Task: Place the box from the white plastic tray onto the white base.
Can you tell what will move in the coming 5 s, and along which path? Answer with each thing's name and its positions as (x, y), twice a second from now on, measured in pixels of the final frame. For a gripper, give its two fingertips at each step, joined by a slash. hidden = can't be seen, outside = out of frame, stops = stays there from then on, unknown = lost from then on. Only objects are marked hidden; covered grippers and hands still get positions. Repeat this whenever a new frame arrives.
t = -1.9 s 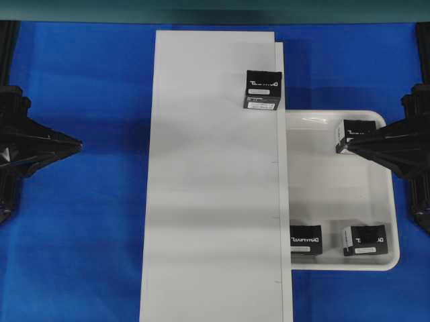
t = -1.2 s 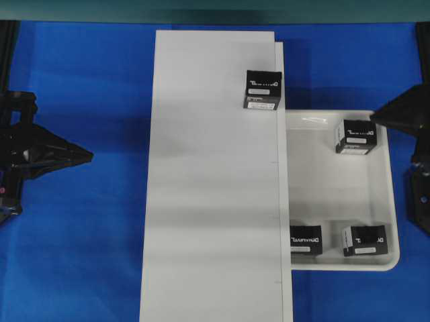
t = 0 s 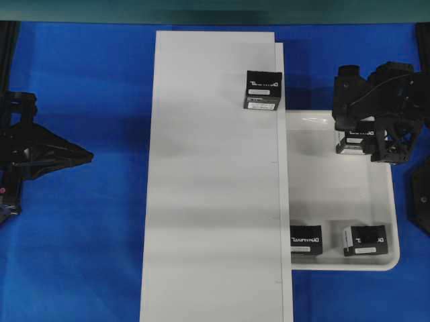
black Dynamixel box: (356, 137) (356, 137) (356, 137) (357, 139) (357, 132) (308, 130) (274, 134) (263, 140) stops
robot's right gripper: (364, 148)/(365, 104) (360, 154)/(361, 112) (355, 161)/(356, 120) (357, 157)/(359, 132) (363, 150)/(365, 122) (305, 146)/(305, 116) (271, 156)/(272, 128) (263, 160)/(263, 133) (261, 160)/(260, 133) (263, 162)/(262, 135) (263, 162)/(263, 135)

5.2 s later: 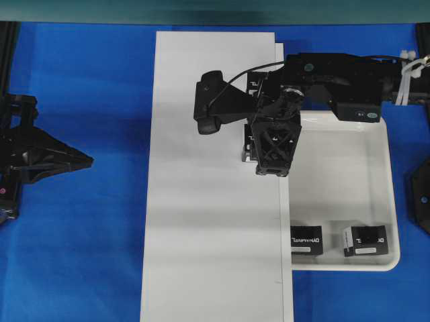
robot's left gripper: (87, 165)/(87, 165) (85, 166)/(85, 166) (82, 165)/(82, 165) (78, 166)/(78, 166) (72, 167)/(72, 167) (68, 159)/(68, 159) (50, 155)/(50, 155) (50, 152)/(50, 152) (52, 149)/(52, 149) (57, 149)/(57, 149) (59, 149)/(59, 149)
robot's right gripper: (262, 162)/(262, 135) (261, 168)/(260, 126) (258, 159)/(260, 113) (255, 137)/(262, 85) (285, 129)/(292, 74) (325, 137)/(329, 80) (372, 147)/(374, 89) (387, 151)/(387, 97) stops

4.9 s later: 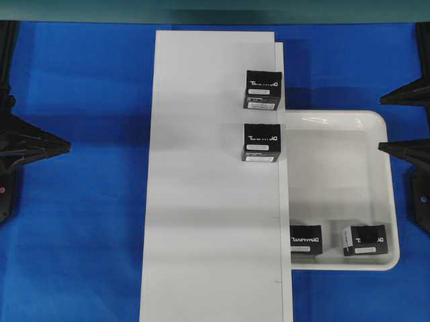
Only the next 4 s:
robot's left gripper: (60, 149)/(60, 149) (59, 149)/(59, 149) (59, 148)/(59, 148) (43, 149)/(43, 149) (43, 155)/(43, 155) (57, 161)/(57, 161) (52, 159)/(52, 159) (41, 148)/(41, 148) (61, 155)/(61, 155)
robot's right gripper: (387, 152)/(387, 98) (387, 153)/(386, 99) (386, 160)/(386, 109) (413, 162)/(409, 111) (410, 163)/(406, 114) (403, 171)/(399, 124) (409, 163)/(403, 114) (412, 162)/(407, 111) (414, 160)/(412, 105)

